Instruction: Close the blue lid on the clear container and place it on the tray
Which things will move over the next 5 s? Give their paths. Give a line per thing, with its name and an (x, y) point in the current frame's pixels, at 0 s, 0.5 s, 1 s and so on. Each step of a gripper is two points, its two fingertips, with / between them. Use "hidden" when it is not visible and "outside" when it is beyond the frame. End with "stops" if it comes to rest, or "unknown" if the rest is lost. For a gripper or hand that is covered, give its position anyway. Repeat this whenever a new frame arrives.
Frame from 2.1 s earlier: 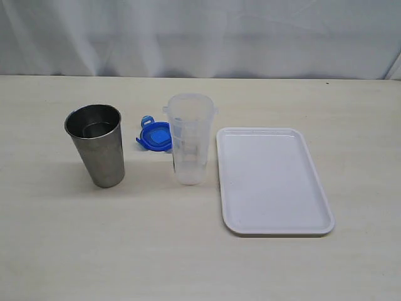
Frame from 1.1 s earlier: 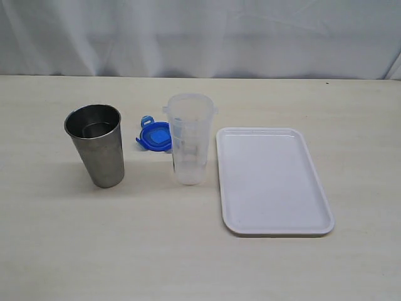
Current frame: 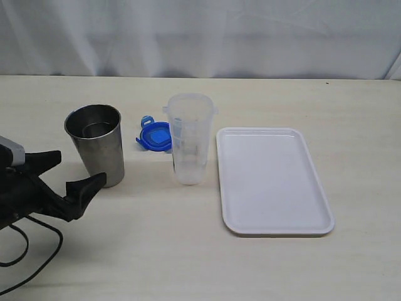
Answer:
stainless steel cup: (98, 146) (98, 146) (98, 146) (98, 146) (98, 146) (100, 147) (101, 148) (101, 148) (99, 142) (98, 115) (110, 91)
robot's left gripper: (62, 154)/(105, 176) (78, 140)/(117, 164) (89, 128)/(125, 153) (91, 123)/(128, 147) (91, 124)/(128, 147) (96, 127)/(124, 145) (100, 129)/(127, 149) (100, 130)/(127, 149) (95, 122)/(123, 141) (94, 94)/(123, 110) (105, 72)/(134, 85)

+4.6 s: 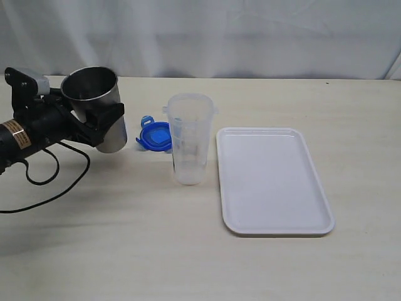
stainless steel cup: (98, 109) (113, 86) (123, 77) (134, 69) (143, 62) (148, 64) (153, 65) (155, 65) (154, 63) stops
robot's left gripper: (94, 90)/(123, 106) (109, 67)/(139, 81) (124, 51)/(154, 67) (128, 40)/(159, 54) (138, 44)/(168, 62) (141, 49)/(171, 65) (151, 49)/(179, 70) (154, 46)/(180, 74) (155, 43)/(179, 77) (157, 41)/(178, 79) (159, 39)/(176, 81)

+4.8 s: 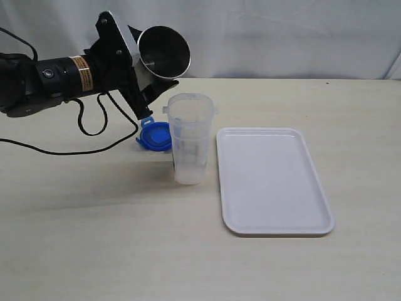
stainless steel cup: (155, 60) (156, 60) (156, 59) (157, 59) (157, 59) (156, 60) (146, 65) (113, 63) (93, 59) (91, 67) (93, 72)
robot's left gripper: (159, 40)/(177, 80) (160, 38)/(175, 82) (161, 37)/(174, 82) (162, 37)/(174, 82) (163, 37)/(173, 82) (162, 36)/(174, 82) (152, 47)/(173, 83) (107, 43)/(140, 55) (79, 45)/(110, 51) (83, 57)/(112, 63) (84, 59)/(113, 64)

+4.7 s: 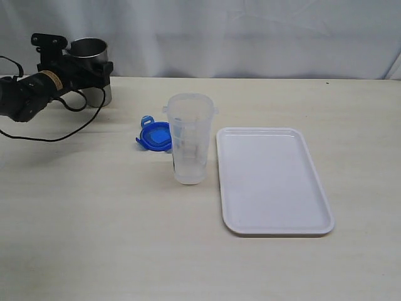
robot's left gripper: (84, 58)/(113, 64) (83, 59)/(113, 65) (88, 62)/(116, 68) (76, 71)/(108, 81) (74, 78)/(108, 86) (74, 99)/(106, 106) (39, 86)/(78, 91) outside/(5, 7) outside/(47, 70) (56, 91)/(76, 98) (101, 123)/(115, 122)

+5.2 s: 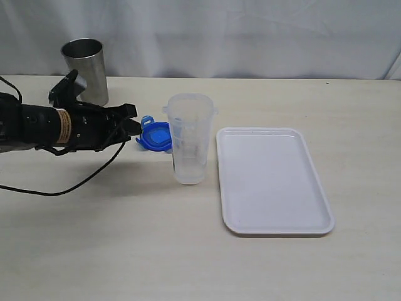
blue plastic lid: (156, 135) (156, 135) (156, 135) (158, 136) (150, 140) (125, 128) (108, 86) (116, 57) (138, 44) (157, 52) (169, 58)
robot's left gripper: (131, 134)/(142, 128) (136, 146)/(151, 135) (137, 143)/(150, 130) (136, 146)/(144, 138) (133, 143)/(134, 143) (110, 115)/(111, 115) (96, 61)/(97, 62) (99, 36)/(100, 37) (129, 26)/(130, 27) (154, 34)/(155, 35) (160, 37)/(161, 39)

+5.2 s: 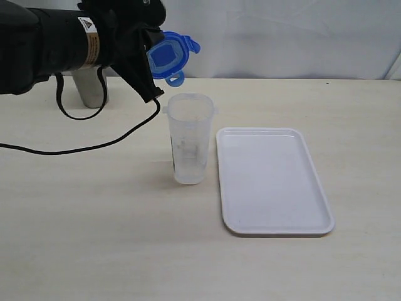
blue plastic lid: (168, 56) (170, 63) (189, 63) (183, 57) (184, 63) (182, 69) (182, 74) (188, 69) (190, 66) hidden hidden
robot's left gripper: (158, 36)/(159, 37) (164, 44)/(164, 45) (184, 45)/(185, 46) (182, 48)/(183, 49) (178, 39)/(179, 40) (181, 51)/(182, 53) (180, 60)/(181, 61) (186, 53)/(187, 54) (190, 53)/(191, 54) (197, 51)/(197, 53) (189, 67)/(190, 69)

